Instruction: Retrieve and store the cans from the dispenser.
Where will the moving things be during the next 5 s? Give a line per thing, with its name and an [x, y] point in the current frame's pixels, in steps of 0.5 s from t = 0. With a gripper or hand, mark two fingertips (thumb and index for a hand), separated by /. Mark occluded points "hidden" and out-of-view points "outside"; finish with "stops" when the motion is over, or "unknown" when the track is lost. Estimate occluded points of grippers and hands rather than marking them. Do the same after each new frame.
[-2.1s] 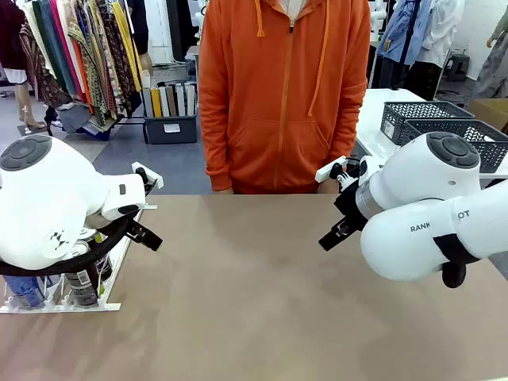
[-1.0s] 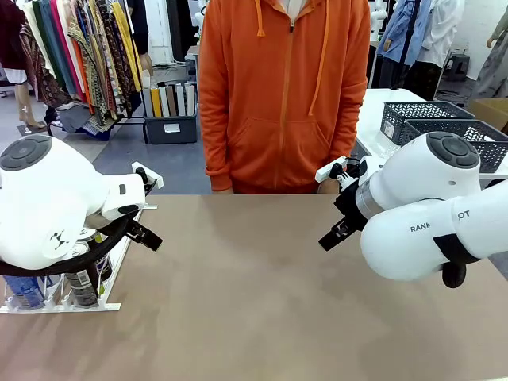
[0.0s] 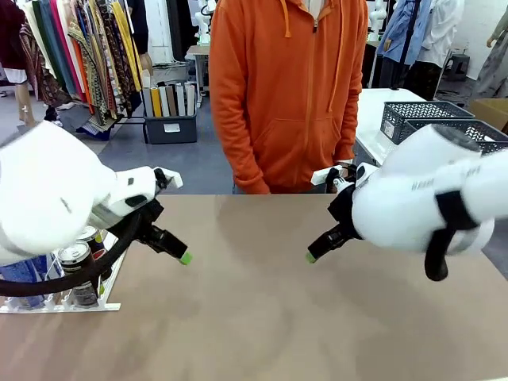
dark gray plastic basket: [454, 146] [454, 146] [452, 146] [440, 157] [421, 203] [413, 235] [418, 242] stops
hand on the left: [268, 207]/[264, 218] [356, 180]/[356, 193] [428, 139]/[435, 153] [417, 148]/[425, 158] [376, 167]/[378, 184] [355, 182]/[352, 203] [328, 184]/[323, 201] [253, 192]/[246, 201] [210, 205]/[204, 216] stops
hand on the right: [333, 188]/[337, 199] [370, 159]/[376, 165] [403, 118]/[402, 122] [399, 128]/[398, 132] [405, 162]/[410, 162] [415, 186]/[419, 186] [395, 188]/[397, 192] [335, 188]/[343, 196] [309, 195]/[317, 205] [307, 196]/[314, 205] [304, 196]/[312, 206]
robot's left gripper: [188, 261]/[165, 250] [121, 219]/[115, 233] outside outside outside outside [53, 231]/[22, 228] [70, 235]/[37, 230] [78, 239]/[39, 239] [87, 256]/[44, 258] [100, 263]/[60, 264]
robot's right gripper: [334, 246]/[308, 257] [362, 225]/[356, 205] outside outside outside stops

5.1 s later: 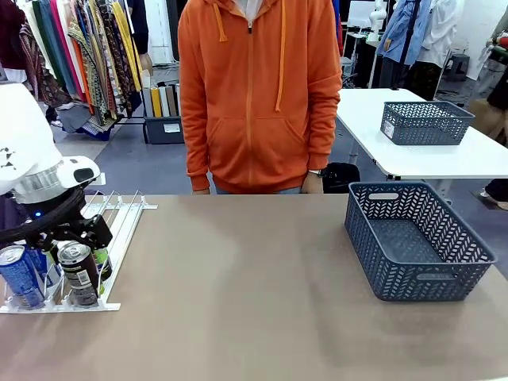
black Pepsi can: [80, 274] [80, 274] [80, 274] [68, 261] [40, 220] [29, 199] [61, 198] [187, 192] [210, 211] [232, 230] [250, 245]
black Pepsi can: [91, 252] [91, 252] [91, 252] [90, 256] [84, 268] [80, 274] stops
hand on the left: [210, 205]/[205, 216] [226, 206]/[221, 218] [242, 208]/[237, 219] [258, 208]/[252, 219] [259, 205]/[254, 216] [250, 206]/[244, 217] [241, 209]/[236, 220] [237, 209]/[232, 220] outside outside outside
hand on the right: [304, 196]/[311, 206] [320, 197]/[327, 207] [336, 198]/[342, 208] [355, 199]/[361, 209] [355, 201]/[361, 210] [342, 200]/[349, 210] [332, 199]/[339, 210] stops
robot's left gripper: [102, 263]/[61, 263] [100, 267]/[61, 266] [93, 269]/[66, 268] [87, 262]/[60, 261] [41, 204]/[6, 202] [36, 194]/[1, 192] [56, 191]/[22, 190] [229, 195]/[203, 192] [267, 239]/[245, 232] [260, 243]/[238, 235] [264, 245]/[238, 236]

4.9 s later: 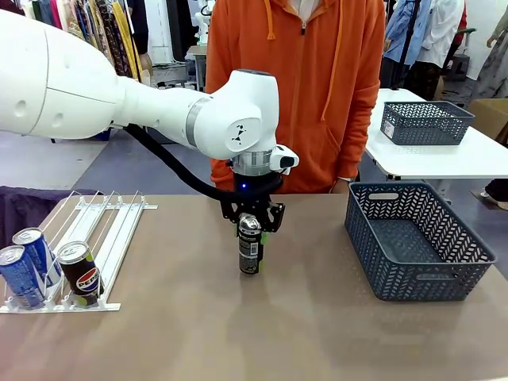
black Pepsi can: [250, 245] [250, 246] [250, 247] [251, 248] [251, 249] [251, 249] [283, 228] [361, 198] [405, 204] [404, 214] [404, 214]
hand on the left: outside outside outside outside outside [268, 225]/[238, 243] [292, 214]/[279, 226] [365, 181]/[366, 194] [406, 185]/[414, 190] [388, 181]/[400, 176] [327, 189]/[333, 190]
hand on the right: [331, 197]/[338, 207] [331, 197]/[338, 207] [331, 196]/[338, 206] [330, 196]/[338, 206] [330, 195]/[337, 205] [330, 195]/[337, 205] [332, 195]/[339, 205] [337, 195]/[344, 204] [341, 194]/[347, 204] [341, 194]/[348, 204] [329, 195]/[336, 205]
robot's left gripper: [262, 245]/[239, 237] [266, 235]/[233, 224] [247, 192]/[210, 190] [247, 192]/[210, 190] [242, 174]/[206, 179] [147, 129]/[112, 147] outside outside outside [8, 156]/outside [79, 205]/[43, 215]

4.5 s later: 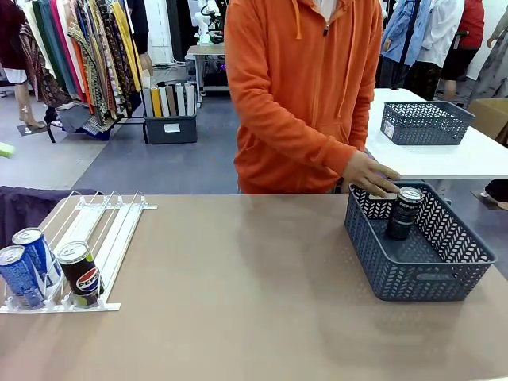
black Pepsi can: [80, 274] [80, 274] [80, 274] [80, 274] [80, 274] [80, 275] [78, 273] [56, 236] [31, 191] [66, 194] [155, 206]
hand on the left: [388, 181]/[400, 176] [327, 189]/[333, 190] [266, 198]/[267, 204] [206, 206]/[200, 218] [206, 206]/[201, 218] [207, 206]/[202, 218] [211, 206]/[206, 218] [227, 207]/[222, 219] [239, 208]/[233, 219] [240, 208]/[235, 219] outside
hand on the right: [341, 194]/[348, 204] [329, 195]/[336, 205] [318, 196]/[324, 206] [306, 196]/[312, 206] [306, 195]/[313, 206] [306, 194]/[313, 205] [307, 194]/[314, 205] [314, 197]/[321, 207] [324, 198]/[330, 209] stops
robot's left gripper: [8, 156]/outside [79, 205]/[43, 215] [84, 239]/[44, 247] [99, 259]/[58, 265] [101, 265]/[60, 270] [98, 267]/[65, 270] [95, 268]/[68, 271] [71, 234]/[41, 237] [32, 172]/[2, 177] [36, 179]/[6, 184] [155, 192]/[128, 193]

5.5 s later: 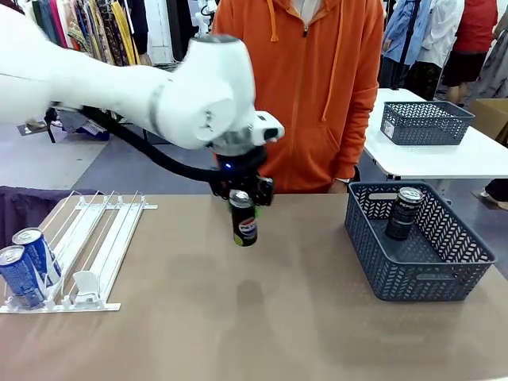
black Pepsi can: [244, 218] [262, 242] [259, 242] [260, 244] [260, 244] [271, 235] [326, 218] [389, 214] [386, 228] stops
hand on the left: outside outside outside outside [259, 197]/[247, 208] [278, 203]/[266, 215] [333, 199]/[330, 210] [395, 191]/[401, 201] [345, 194]/[346, 202] [249, 188]/[242, 196] [211, 204]/[206, 216]
hand on the right: [328, 199]/[334, 210] [326, 198]/[333, 209] [326, 198]/[332, 209] [326, 198]/[332, 209] [327, 198]/[333, 209] [328, 197]/[335, 208] [331, 196]/[337, 206] [333, 196]/[339, 206] [328, 197]/[334, 207] [315, 198]/[321, 208] [306, 198]/[312, 208]
robot's left gripper: [257, 218]/[234, 212] [275, 243]/[253, 235] [272, 243]/[250, 236] [277, 233]/[245, 223] [217, 147]/[180, 152] [14, 121]/[20, 162] outside outside outside outside outside

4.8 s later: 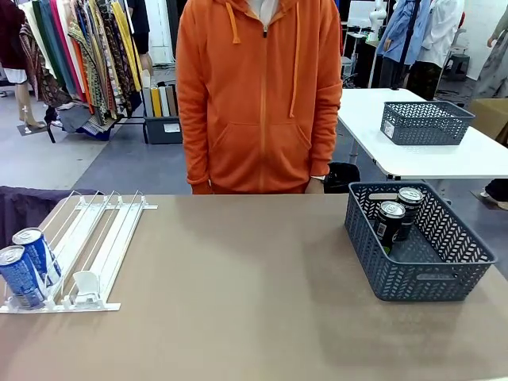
dark gray plastic basket: [418, 242] [418, 242] [418, 242] [418, 242] [427, 232] [436, 215] [445, 174] [452, 148] [455, 147] stops
black Pepsi can: [404, 214] [404, 214] [404, 214] [404, 214] [410, 203] [418, 190] [438, 164] [453, 146] [458, 144] stops
black Pepsi can: [387, 228] [387, 228] [387, 228] [387, 228] [398, 218] [410, 202] [419, 164] [428, 140] [434, 138] stops
blue soda can: [37, 257] [37, 257] [37, 257] [37, 257] [37, 257] [37, 257] [37, 257] [32, 264] [21, 277] stops
hand on the left: [213, 204]/[207, 216] [210, 204]/[204, 216] [219, 205]/[214, 217] [294, 176]/[288, 183] [344, 186]/[341, 196] [391, 188]/[392, 200] [428, 160]/[432, 170] [453, 142]/[460, 151] [455, 140]/[461, 151] [411, 147]/[413, 164] [302, 188]/[295, 198]
hand on the right: [306, 198]/[312, 208] [306, 198]/[312, 209] [315, 195]/[322, 206] [375, 176]/[383, 179] [403, 175]/[415, 178] [424, 169]/[438, 171] [415, 143]/[424, 141] [413, 125]/[418, 122] [415, 122]/[421, 120] [393, 137]/[400, 135] [335, 184]/[333, 190]
robot's left gripper: outside outside [12, 244]/outside [29, 264]/outside [36, 274]/[0, 268] [36, 275]/[4, 269] [30, 275]/[8, 271] [15, 266]/outside outside outside outside

